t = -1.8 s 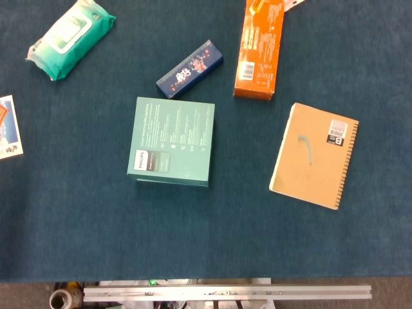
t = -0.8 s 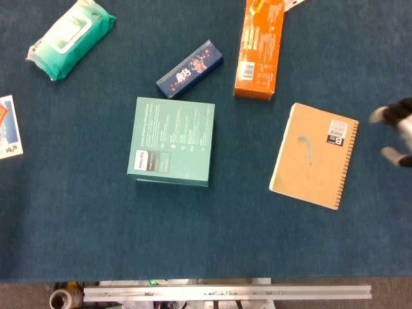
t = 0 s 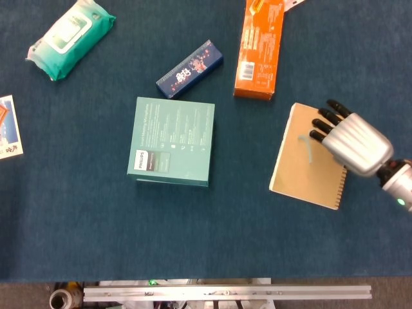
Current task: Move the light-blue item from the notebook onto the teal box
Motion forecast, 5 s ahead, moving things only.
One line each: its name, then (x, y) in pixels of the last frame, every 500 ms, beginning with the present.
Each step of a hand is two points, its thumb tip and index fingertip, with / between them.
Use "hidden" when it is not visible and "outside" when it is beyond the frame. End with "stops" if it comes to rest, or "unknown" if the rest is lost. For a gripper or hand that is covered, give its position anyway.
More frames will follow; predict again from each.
light-blue paper strip: (308, 148) (308, 148) (308, 148) (308, 148) hidden hidden hidden hidden hidden (246, 122) (214, 130)
right robot hand: (332, 157)/(313, 140) (315, 159)/(302, 149) (314, 157)/(301, 149) (312, 155)/(301, 146) (310, 155)/(300, 150) (308, 156)/(301, 153) (307, 157)/(302, 154) (306, 156)/(303, 154) (303, 153)/(299, 149) (264, 136)/(261, 131) (217, 137)/(215, 131)

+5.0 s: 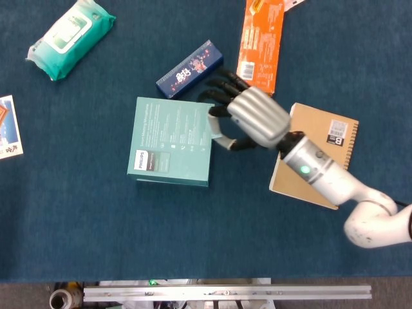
light-blue paper strip: (214, 130) (174, 134) (173, 136) (172, 138) stops
left robot hand: outside outside outside outside outside outside (47, 142)/(66, 103) (72, 139)/(94, 113) (108, 139)/(132, 121) (139, 141)/(162, 127) (148, 144)/(171, 131)
right robot hand: (217, 137)/(215, 131) (176, 142)/(175, 135) (174, 143)/(174, 137) (173, 146)/(167, 133) (183, 139)/(167, 114) (229, 103)/(213, 75) (316, 75)/(308, 61) (369, 68)/(366, 63) (384, 67)/(380, 63) (395, 66)/(391, 61) (402, 64)/(399, 60)

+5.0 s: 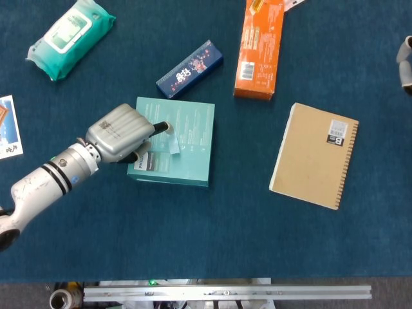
left robot hand: (148, 144)/(171, 131) (146, 140)/(167, 129) (147, 141)/(168, 129) (150, 141)/(172, 130) (151, 137)/(173, 126) (151, 137)/(173, 126) (147, 136)/(167, 124) (144, 136)/(165, 125) (142, 136)/(162, 125) (144, 141)/(164, 129) (144, 137)/(165, 125)
right robot hand: (402, 64)/(399, 60) (406, 64)/(402, 60) (408, 65)/(404, 60) (410, 65)/(407, 61) (411, 66)/(409, 61) outside (411, 67)/(410, 62) outside outside outside outside

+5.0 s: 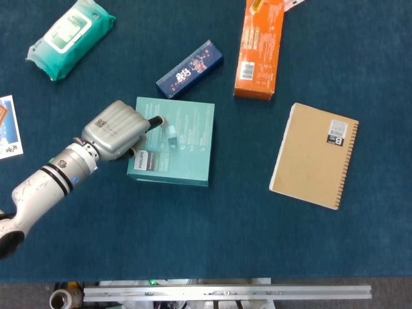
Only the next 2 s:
light-blue paper strip: (171, 133) (173, 140) stops
left robot hand: (144, 137)/(165, 125) (150, 145)/(170, 132) (151, 146)/(171, 133) (149, 143)/(170, 130) (98, 121)/(121, 93)

